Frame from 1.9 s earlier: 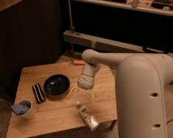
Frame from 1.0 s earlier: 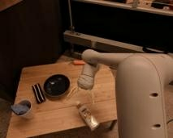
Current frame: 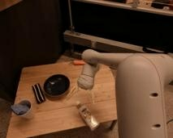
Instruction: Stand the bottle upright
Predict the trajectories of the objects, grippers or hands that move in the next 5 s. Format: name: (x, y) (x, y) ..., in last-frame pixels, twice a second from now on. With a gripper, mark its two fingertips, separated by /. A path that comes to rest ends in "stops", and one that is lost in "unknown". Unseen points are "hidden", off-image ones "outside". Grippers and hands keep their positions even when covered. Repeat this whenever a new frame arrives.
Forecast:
robot's right gripper: (90, 108)/(68, 101) (91, 104)/(69, 100) (92, 99)/(68, 101) (89, 98)/(66, 101) (90, 98)/(67, 107) (90, 98)/(69, 109) (87, 95)/(68, 107) (91, 99)/(73, 110) (88, 100)/(72, 111) (86, 100)/(71, 112) (85, 100)/(70, 112)

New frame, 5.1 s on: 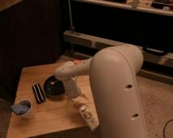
white labeled bottle: (88, 117) (88, 117) (88, 117) (88, 117) (88, 117) (88, 117) (88, 117) (88, 117) (88, 116) (86, 111) (84, 103)
robot's right gripper: (84, 100)/(70, 112) (84, 100)/(70, 112) (84, 100)/(70, 111) (83, 100)/(69, 111) (81, 102)/(71, 110) (82, 101)/(72, 109) (82, 101)/(72, 109) (81, 103)/(75, 108) (82, 101)/(75, 107) (80, 94)/(73, 99) (80, 88)/(73, 93)

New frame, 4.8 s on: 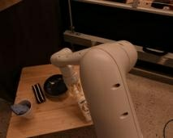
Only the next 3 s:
white labeled bottle: (85, 106) (83, 98) (79, 88) (79, 88) (79, 89) (80, 90) (81, 91)
robot's right gripper: (80, 90)/(73, 96) (81, 84)/(74, 88) (82, 79)/(75, 83) (82, 78)/(74, 82) (81, 79)/(74, 84) (84, 78)/(72, 86) (85, 79)/(73, 87)

